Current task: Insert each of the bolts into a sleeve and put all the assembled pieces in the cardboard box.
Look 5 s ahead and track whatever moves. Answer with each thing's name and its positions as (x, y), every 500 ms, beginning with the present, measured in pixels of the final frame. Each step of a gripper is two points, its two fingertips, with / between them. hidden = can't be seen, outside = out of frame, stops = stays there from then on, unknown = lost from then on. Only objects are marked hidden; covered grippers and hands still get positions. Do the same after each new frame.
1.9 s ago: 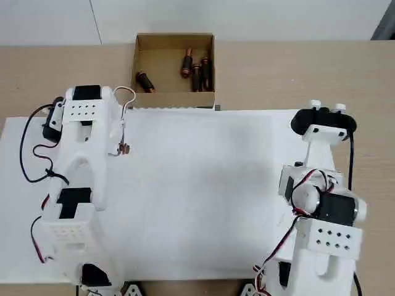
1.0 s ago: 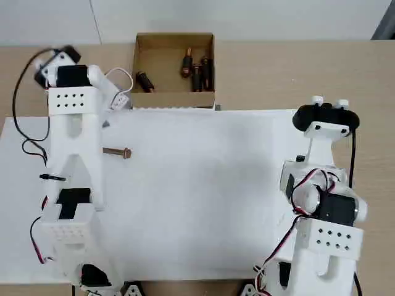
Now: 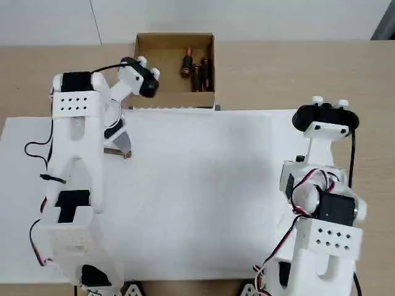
copper bolt: (115, 152) (115, 152) (115, 152) (116, 151) (117, 150) (117, 147) hidden hidden (128, 147) (130, 157) (130, 160)
black sleeve: (300, 162) (300, 162) (300, 162) (300, 162) (300, 162) (299, 163) (293, 167) (292, 168) (293, 168) (259, 164) (255, 169)
left gripper: (115, 137)/(129, 154) (112, 136)/(121, 155) (111, 136)/(118, 155) (110, 139)/(116, 156) (112, 143)/(115, 155) (114, 142)/(116, 149) (120, 132)/(124, 138) (123, 136)/(130, 139) (123, 148)/(133, 149) (124, 154)/(136, 155) (124, 157)/(136, 156)
right gripper: (294, 163)/(305, 165) (294, 163)/(305, 165) (294, 163)/(305, 165) (294, 163)/(305, 165) (294, 163)/(305, 165) (293, 164)/(304, 166) (287, 168)/(299, 169) (285, 169)/(298, 171) (285, 169)/(299, 170) (252, 165)/(265, 163) (247, 166)/(261, 164)

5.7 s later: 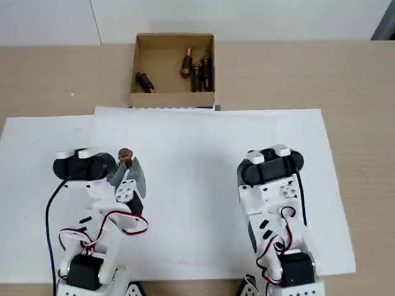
copper bolt: (131, 165) (146, 159) (162, 153) (173, 151) (178, 155) (182, 159) (182, 160) (185, 166) (190, 180) (196, 179) (197, 181)
black sleeve: (248, 176) (226, 178) (205, 180) (193, 180) (197, 178) (200, 176) (200, 175) (199, 178) hidden (201, 184) (201, 185)
left gripper: (125, 161)/(135, 157) (138, 155)/(150, 150) (152, 149)/(165, 144) (162, 146)/(176, 142) (168, 150)/(181, 145) (172, 152)/(185, 149) (173, 153)/(186, 150) (177, 158)/(190, 156) (185, 173)/(199, 173) (185, 173)/(198, 173) (169, 164)/(184, 164)
right gripper: (241, 169)/(254, 166) (219, 174)/(231, 169) (197, 179)/(209, 171) (185, 181)/(197, 172) (189, 179)/(200, 170) (192, 177)/(203, 168) (193, 177)/(205, 167) (192, 178)/(203, 169) stops

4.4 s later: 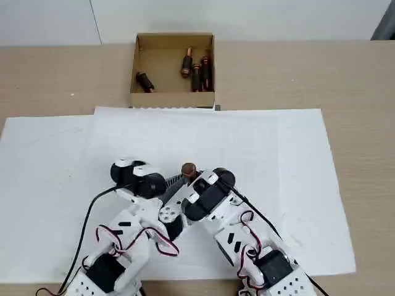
copper bolt: (196, 179) (197, 180) (198, 182) (202, 181) (216, 177) (221, 171) (217, 139) (200, 70) hidden hidden hidden
black sleeve: (201, 184) (201, 184) (201, 185) (201, 185) hidden (224, 176) (220, 145) (203, 77) hidden hidden hidden
left gripper: (188, 175)/(201, 175) (172, 166)/(186, 166) (156, 156)/(172, 157) (136, 152)/(143, 152) (130, 163)/(135, 164) (135, 168)/(139, 168) stops
right gripper: (191, 179)/(203, 171) (191, 179)/(203, 171) (191, 179)/(203, 171) (194, 179)/(206, 171) (208, 179)/(221, 173) (212, 172)/(226, 168) (205, 141)/(221, 136) (194, 80)/(208, 77) (185, 76)/(198, 72) (176, 71)/(188, 68) (171, 70)/(188, 66)

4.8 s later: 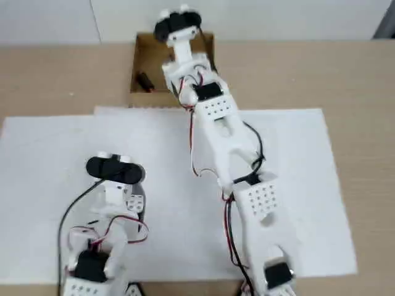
right gripper: (172, 69)/(185, 66) (170, 71)/(191, 65) (177, 70)/(198, 63) (210, 69)/(234, 66) (243, 69)/(269, 69) (262, 111)/(285, 114) (260, 151)/(274, 152) (258, 160)/(267, 161) (256, 163)/(262, 163) (254, 166)/(260, 165) (254, 167)/(259, 166)

